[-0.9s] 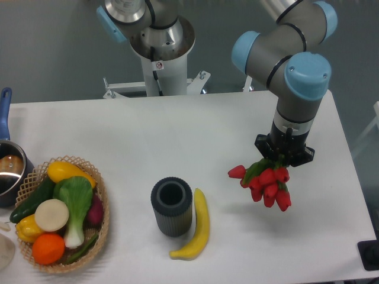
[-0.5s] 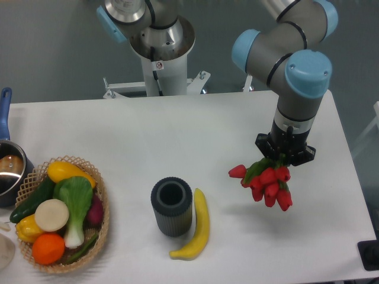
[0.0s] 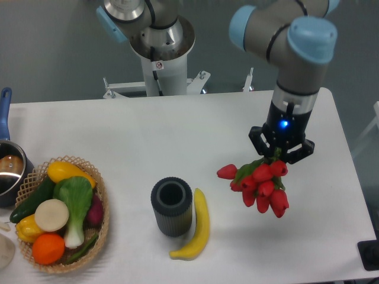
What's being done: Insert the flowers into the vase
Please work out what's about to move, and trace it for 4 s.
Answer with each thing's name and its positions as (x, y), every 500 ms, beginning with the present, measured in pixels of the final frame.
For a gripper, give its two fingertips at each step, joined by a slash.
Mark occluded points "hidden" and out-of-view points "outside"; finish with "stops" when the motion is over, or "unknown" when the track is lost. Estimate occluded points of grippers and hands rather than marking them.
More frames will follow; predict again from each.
red tulip bouquet: (259, 183) (234, 183) (197, 170) (166, 170) (157, 184) (159, 195) (160, 202) (165, 198) (169, 193)
gripper: (272, 169)/(272, 169) (243, 174)/(243, 174) (219, 162)/(219, 162) (163, 176)/(163, 176) (167, 188)/(167, 188) (168, 197)/(165, 194) (171, 201)/(162, 193) (194, 206)/(162, 180) (220, 184)/(187, 161)

